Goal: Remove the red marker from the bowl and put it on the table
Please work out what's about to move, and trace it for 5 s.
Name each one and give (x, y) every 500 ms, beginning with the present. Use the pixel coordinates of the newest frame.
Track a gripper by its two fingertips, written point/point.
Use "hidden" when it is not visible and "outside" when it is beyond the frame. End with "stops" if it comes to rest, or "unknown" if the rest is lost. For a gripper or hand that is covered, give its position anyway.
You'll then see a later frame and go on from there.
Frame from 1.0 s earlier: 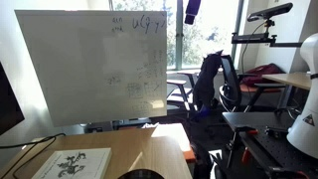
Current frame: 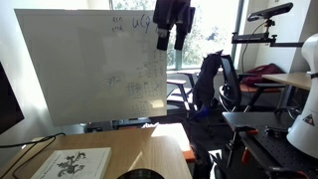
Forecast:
red marker: hidden hidden hidden hidden hidden hidden hidden (114, 177) (141, 160) (156, 146) (152, 144)
gripper: (177, 48)/(163, 48) (145, 88)/(111, 91) (140, 155)/(100, 167) outside outside outside outside outside (150, 148)/(148, 148) (164, 144)/(163, 143) (158, 141)/(157, 140)

